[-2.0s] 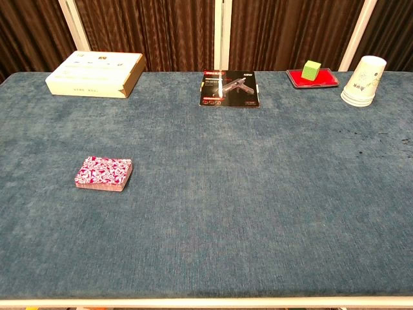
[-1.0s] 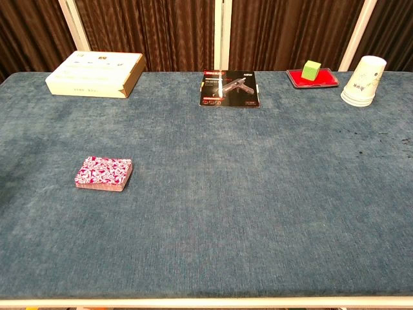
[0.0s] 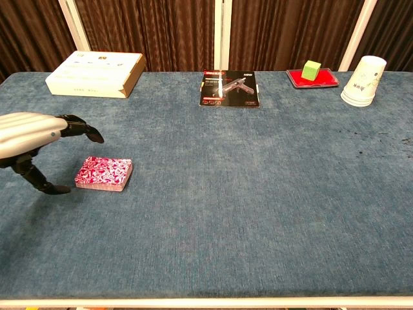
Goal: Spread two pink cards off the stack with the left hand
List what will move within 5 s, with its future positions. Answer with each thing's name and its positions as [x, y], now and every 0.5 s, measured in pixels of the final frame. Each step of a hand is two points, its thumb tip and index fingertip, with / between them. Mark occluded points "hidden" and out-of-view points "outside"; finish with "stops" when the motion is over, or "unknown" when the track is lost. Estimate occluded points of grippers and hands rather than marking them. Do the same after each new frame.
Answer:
pink patterned cards: [104, 170] [104, 170] [104, 170] [104, 170] [104, 170] [104, 170] [104, 171] [104, 171] [106, 169] [104, 162] [86, 136]
left robot hand: [69, 190]/[102, 141] [80, 188]/[108, 146] [86, 188]/[112, 149] [89, 189]/[113, 153] [93, 189]/[114, 155] [96, 186]/[115, 155] [97, 186]/[115, 157] [97, 187]/[114, 158] [99, 184]/[114, 156] [97, 177]/[111, 149] [80, 150]/[90, 124]

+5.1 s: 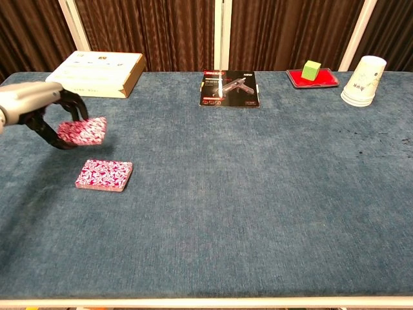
pink patterned cards: [82, 131] [62, 130] [71, 134] stops
left robot hand: [76, 145]/[86, 119] [59, 143]/[66, 119] [69, 150]/[83, 118] [79, 175]/[100, 139] [81, 186]/[104, 148] [87, 188]/[108, 151] [89, 190]/[109, 156] [93, 191]/[112, 159] [96, 189]/[113, 159] stops

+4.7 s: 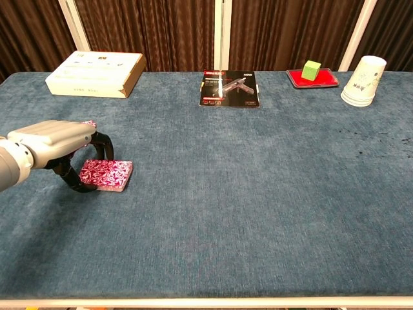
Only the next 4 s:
pink patterned cards: [105, 173] [106, 172] [105, 171] [96, 161] [72, 153] [39, 157] [28, 171] [32, 179] [34, 181]
left robot hand: [97, 187]/[111, 160] [97, 187]/[112, 159] [96, 185]/[110, 158] [87, 175]/[100, 147] [65, 167]/[76, 139] [31, 171]/[43, 143] [19, 186]/[33, 158] [18, 187]/[40, 143] outside

